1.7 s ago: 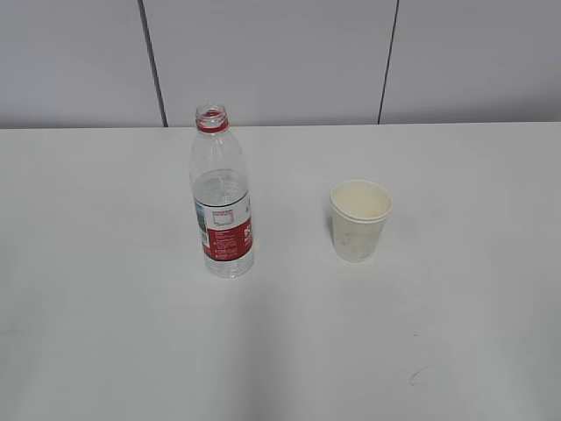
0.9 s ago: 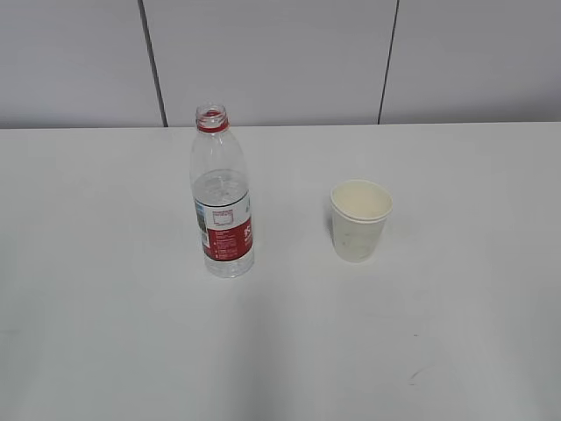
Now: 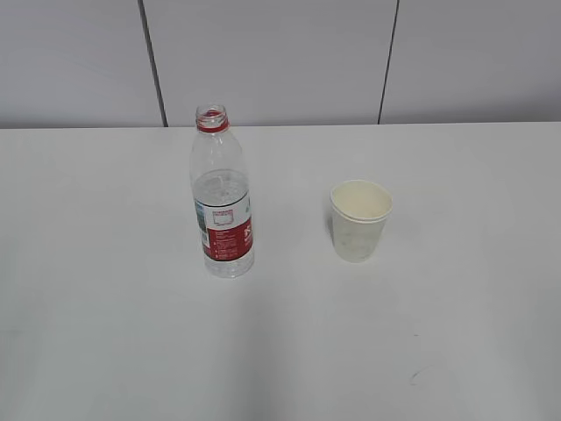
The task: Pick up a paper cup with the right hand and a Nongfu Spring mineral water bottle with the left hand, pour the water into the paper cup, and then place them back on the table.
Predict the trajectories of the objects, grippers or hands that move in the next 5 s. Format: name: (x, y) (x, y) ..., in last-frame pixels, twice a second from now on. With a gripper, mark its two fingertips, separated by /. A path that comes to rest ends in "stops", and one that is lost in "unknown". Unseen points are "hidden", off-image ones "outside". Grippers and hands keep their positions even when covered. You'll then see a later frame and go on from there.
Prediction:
robot's left gripper: outside outside outside outside outside outside outside outside outside/(21, 160) (3, 168)/(51, 185) (11, 180)/(57, 195)
robot's right gripper: outside outside outside outside outside outside outside outside outside (501, 197)/(557, 173) (462, 202)/(510, 179)

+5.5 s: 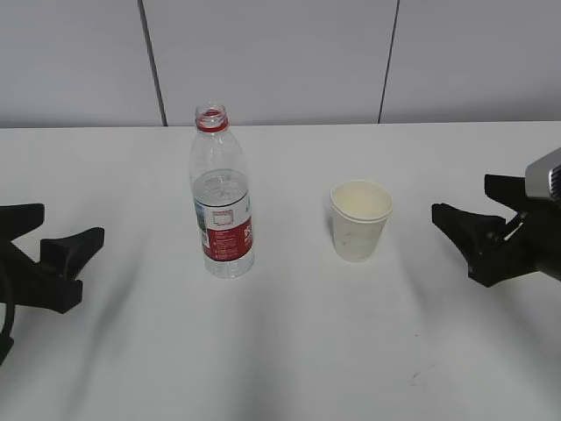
clear water bottle with red label: (222, 195) (222, 195) (222, 195) (222, 195) (226, 193) (227, 191) (227, 190) (227, 190) (227, 190) (227, 190) (226, 182)
white paper cup: (360, 219) (360, 219) (360, 219) (360, 219) (360, 219) (360, 219) (360, 219) (360, 219) (358, 219) (346, 218) (344, 214)
robot's left gripper: (48, 217)/(89, 234) (107, 217)/(141, 234) (146, 210)/(175, 226) (180, 206)/(207, 224) (214, 207)/(239, 225) (222, 203)/(244, 219) (225, 206)/(241, 217) (225, 206)/(241, 217) (225, 206)/(241, 217) (225, 206)/(241, 217) (224, 200)/(240, 211)
robot's right gripper: (439, 210)/(483, 185) (430, 222)/(471, 197) (416, 233)/(455, 208) (411, 233)/(449, 208) (411, 231)/(449, 207) (411, 230)/(449, 206) (404, 259)/(440, 236) (380, 255)/(411, 229) (358, 244)/(385, 220) (333, 233)/(359, 208) (340, 224)/(359, 207)

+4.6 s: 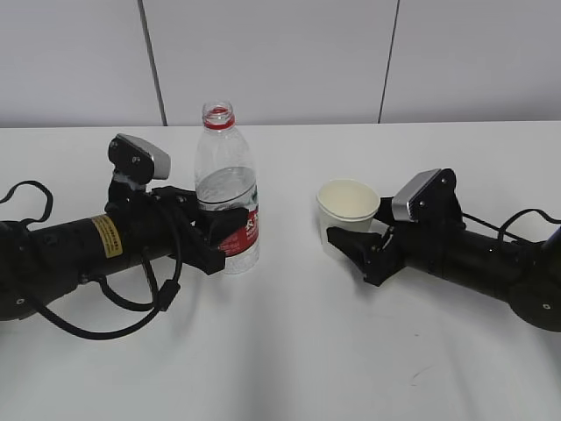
clear water bottle with red label: (227, 190) (226, 180) (215, 152) (208, 146) (197, 138) (186, 134) (176, 133) (172, 135) (170, 138) (172, 137) (175, 135)
white paper cup: (346, 218) (343, 213) (329, 210) (318, 207) (311, 208) (303, 210) (293, 212) (282, 217) (270, 222) (267, 225) (266, 226)
robot's left gripper: (225, 206)/(241, 217) (222, 194)/(237, 206) (204, 158)/(220, 174) (194, 143)/(208, 162) (186, 132)/(197, 154) (184, 118)/(191, 142) (179, 122)/(181, 147) (181, 123)/(181, 149) (179, 125)/(177, 149) (175, 124)/(170, 148) (182, 114)/(176, 138)
robot's right gripper: (333, 232)/(359, 207) (337, 222)/(356, 205) (323, 218)/(339, 199) (307, 215)/(322, 195) (306, 216)/(321, 197) (299, 218)/(313, 197) (290, 222)/(304, 201) (279, 226)/(290, 205) (265, 230)/(275, 208) stops

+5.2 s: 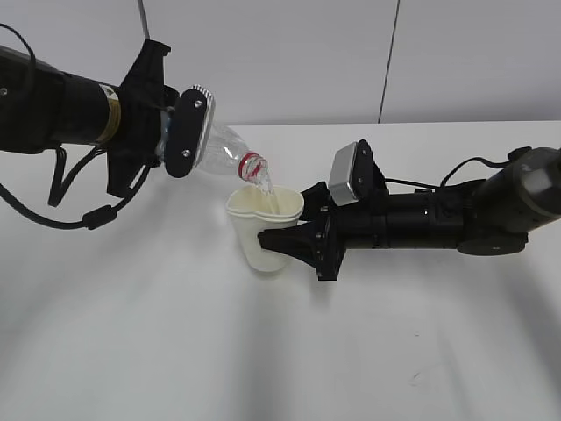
clear water bottle with red label: (176, 134) (175, 134) (173, 133) (172, 133) (172, 132) (172, 132) (178, 131) (190, 129) (210, 118) (205, 133) (207, 147)
white paper cup: (266, 227) (266, 228) (266, 228) (266, 230) (266, 232) (266, 233) (266, 227) (266, 215) (271, 199) (297, 179) (320, 176)
robot's left gripper: (182, 113)/(176, 138) (179, 111)/(173, 135) (179, 111)/(173, 135) (178, 111)/(172, 135) (178, 111)/(171, 135) (177, 111)/(171, 134) (180, 111)/(173, 135) (189, 117)/(192, 142) (197, 120)/(213, 136) (198, 146)/(215, 159) (206, 168)/(222, 180)
robot's right gripper: (264, 234)/(273, 210) (265, 236)/(273, 211) (265, 236)/(273, 212) (265, 237)/(273, 213) (265, 240)/(273, 215) (265, 241)/(273, 216) (265, 238)/(274, 213) (265, 223)/(274, 200) (267, 206)/(280, 184) (292, 187)/(307, 168) (311, 170)/(330, 154)

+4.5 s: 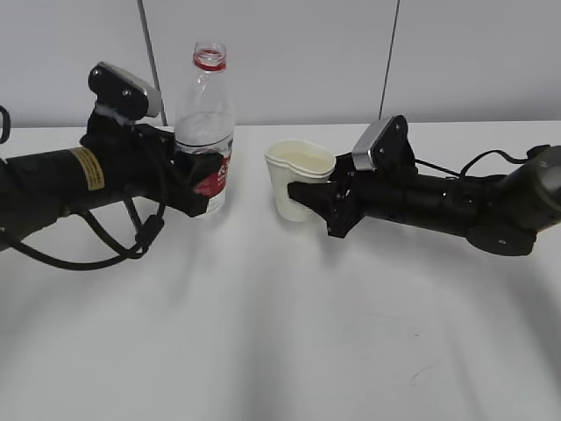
clear water bottle with red label: (205, 133) (207, 148) (208, 160) (207, 166) (208, 168) (206, 167) (202, 166) stops
white paper cup: (298, 179) (321, 176) (338, 176) (336, 186) stops
robot's left gripper: (199, 147)/(215, 159) (206, 168)/(222, 180) (207, 174)/(223, 185) (207, 181)/(223, 191) (197, 179)/(229, 199) (185, 188)/(218, 208) (127, 196)/(163, 213) (69, 183)/(113, 194) (64, 172)/(107, 180) (69, 173)/(111, 180) (56, 152)/(100, 158)
robot's right gripper: (293, 186)/(308, 168) (312, 170)/(331, 155) (331, 185)/(351, 172) (330, 192)/(350, 179) (319, 202)/(352, 181) (327, 214)/(360, 194) (368, 218)/(406, 207) (428, 189)/(469, 187) (444, 172)/(487, 172) (445, 179)/(488, 179) (458, 169)/(504, 168)

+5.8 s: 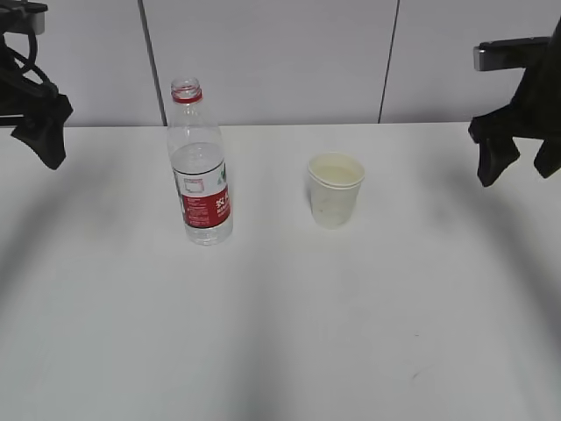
robot's left gripper: outside/(49, 156) outside/(43, 155) outside/(3, 158) outside outside outside outside stops
robot's right gripper: (488, 179)/(536, 171) (500, 175)/(551, 167) (535, 190)/outside outside outside outside outside outside stops

